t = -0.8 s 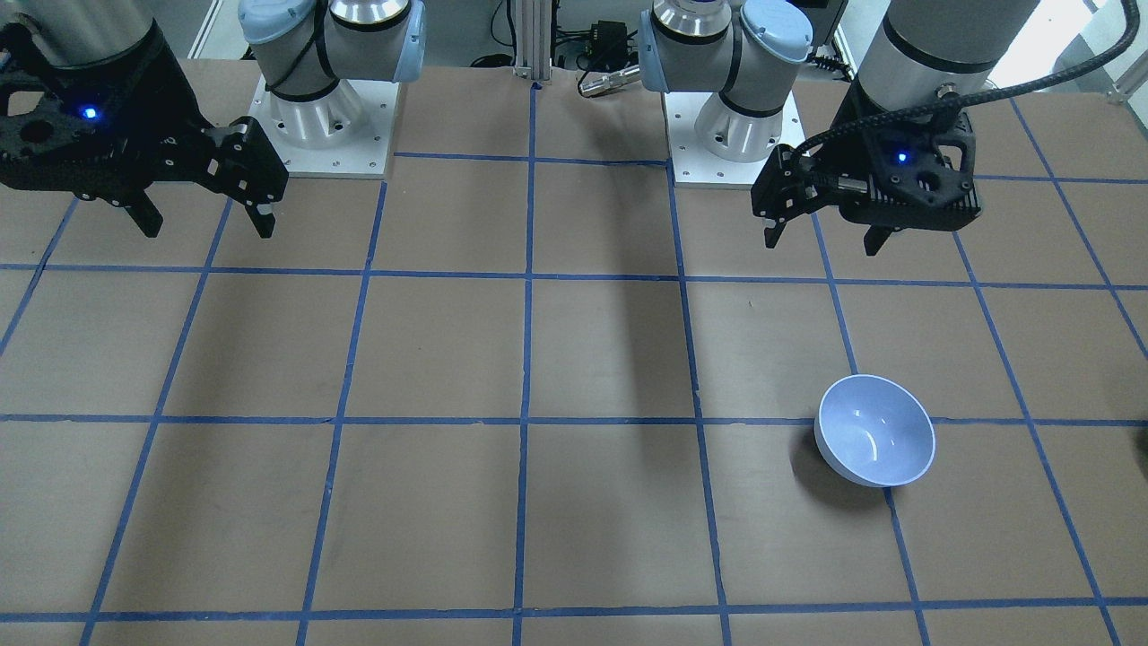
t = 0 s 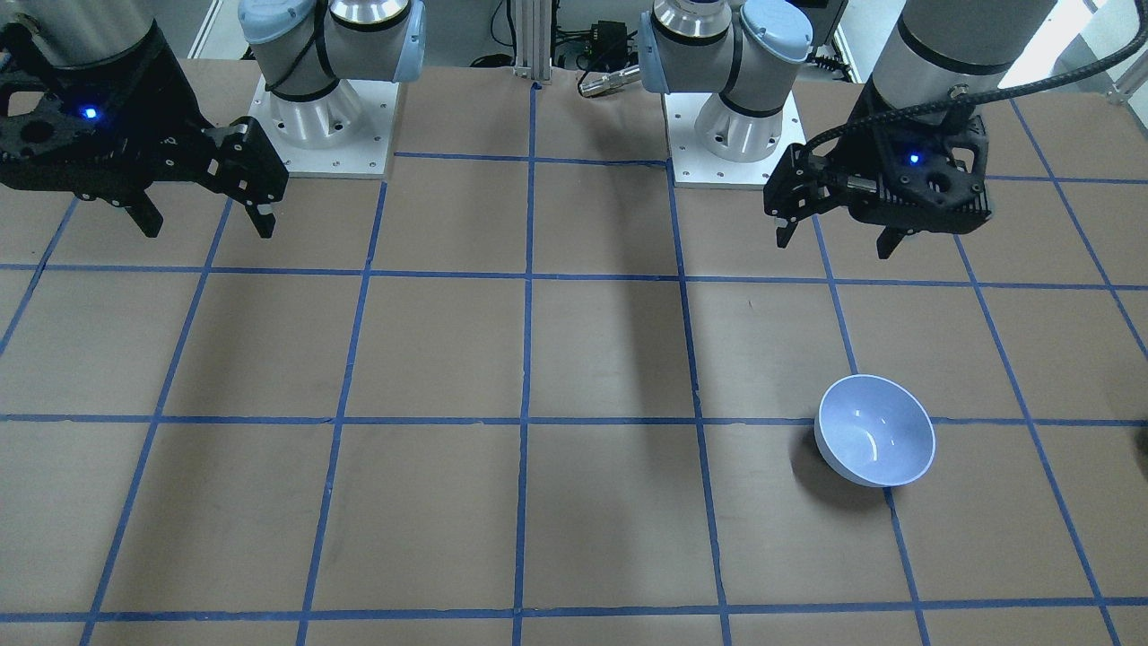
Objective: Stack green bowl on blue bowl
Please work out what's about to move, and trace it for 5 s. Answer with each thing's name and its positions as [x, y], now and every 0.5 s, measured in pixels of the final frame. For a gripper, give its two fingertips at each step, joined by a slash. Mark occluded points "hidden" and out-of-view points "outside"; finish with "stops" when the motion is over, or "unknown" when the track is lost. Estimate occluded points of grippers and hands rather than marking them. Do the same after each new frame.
robot's left gripper: [877, 254]/[786, 243] [1029, 270]/[940, 239] outside/[1104, 247] outside outside outside outside outside outside outside [1105, 399]/[1103, 396]

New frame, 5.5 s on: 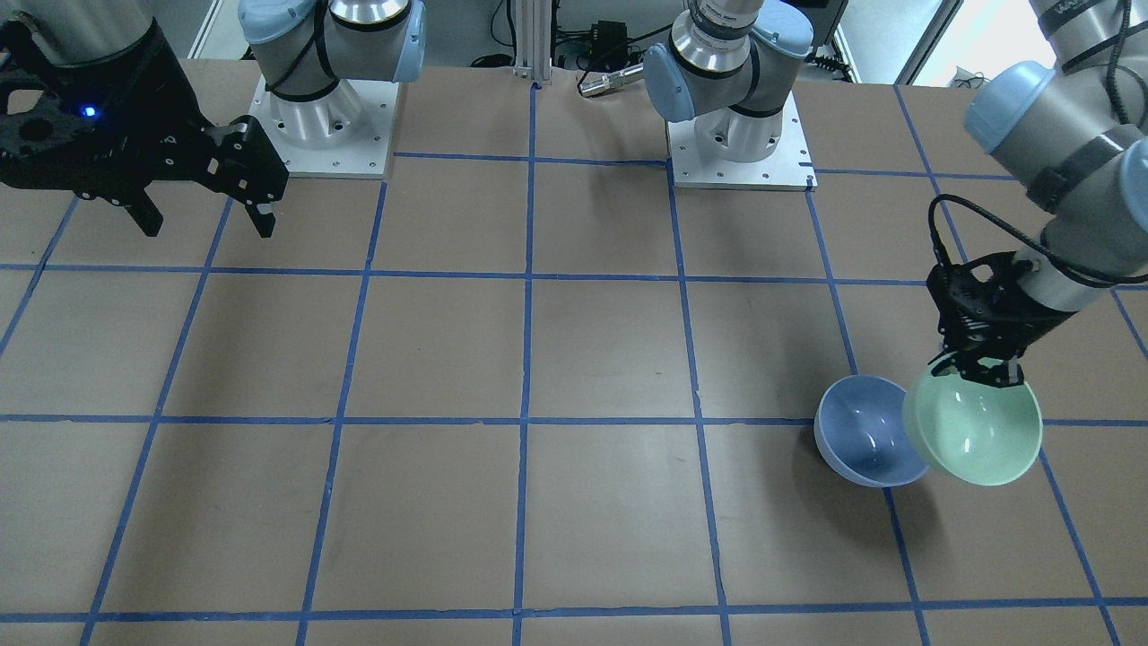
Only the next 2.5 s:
green bowl: [974, 427] [928, 425] [884, 424] stops
robot's left gripper: [943, 373]/[941, 370] [877, 365]/[876, 362] [877, 383]/[866, 360] [927, 367]/[884, 305] [943, 270]/[879, 213] [853, 236]/[771, 208]

